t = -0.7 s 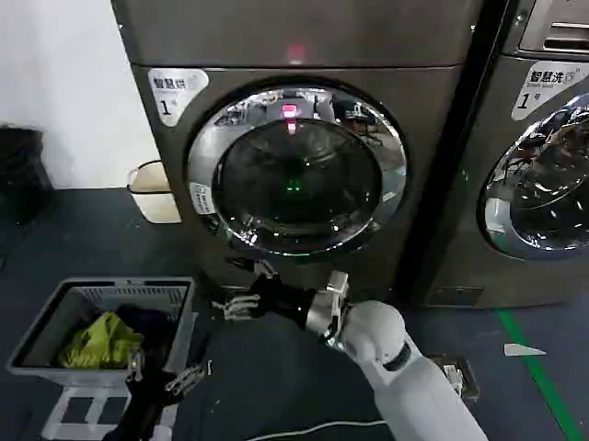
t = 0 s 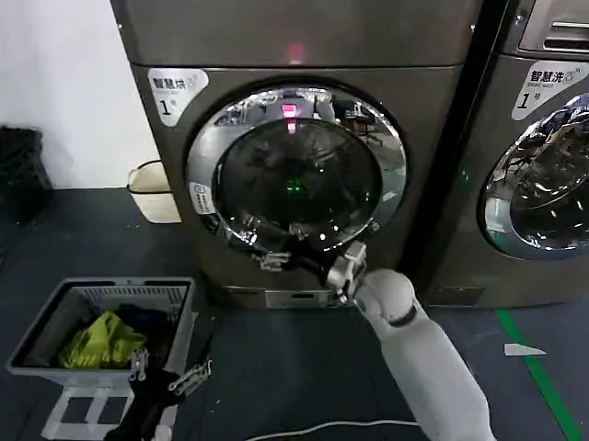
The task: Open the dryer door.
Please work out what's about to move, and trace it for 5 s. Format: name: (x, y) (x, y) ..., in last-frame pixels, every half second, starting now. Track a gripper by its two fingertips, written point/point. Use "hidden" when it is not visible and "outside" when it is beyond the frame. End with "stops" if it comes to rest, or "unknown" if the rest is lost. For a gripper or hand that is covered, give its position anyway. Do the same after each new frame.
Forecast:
round chrome and glass dryer door: (296, 172) (296, 172) (296, 172) (295, 173) (292, 178) (291, 190) (294, 209) (307, 228) (322, 239) (337, 247) (401, 263)
robot's left gripper: (171, 320)/(211, 333) (169, 321)/(209, 333) (174, 325)/(215, 337) (175, 327)/(216, 340) (163, 320)/(204, 331) (97, 285)/(139, 290) (86, 251)/(125, 256) (119, 240)/(154, 250) (190, 249)/(218, 266) (261, 261)/(284, 283) (332, 265)/(353, 293)
robot's right gripper: (238, 238)/(259, 215) (224, 220)/(246, 201) (203, 221)/(225, 201) (181, 212)/(204, 192) (174, 242)/(192, 216) (188, 283)/(195, 249) (211, 325)/(210, 286) (250, 378)/(241, 330) (302, 390)/(291, 342) (389, 312)/(392, 275) (574, 240)/outside

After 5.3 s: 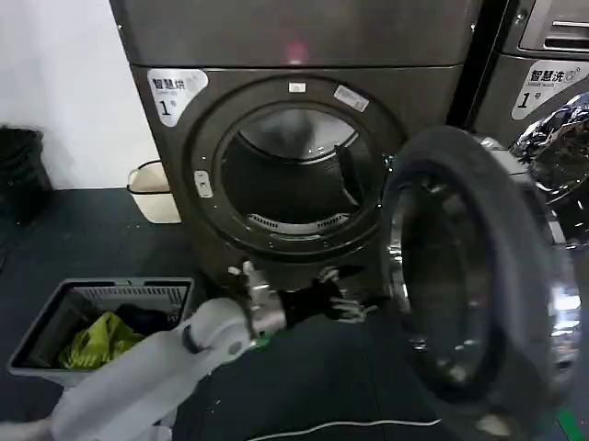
round chrome and glass dryer door: (477, 277) (515, 253) (520, 236) (521, 211) stops
robot's left gripper: (363, 267)/(385, 296) (426, 264)/(451, 298) (466, 237)/(496, 268) (470, 212)/(501, 243) (399, 182)/(430, 210) (302, 221)/(322, 250) (208, 244)/(218, 274) (147, 262)/(150, 292) (107, 276)/(105, 307) (77, 272)/(75, 304) (80, 272)/(78, 303)

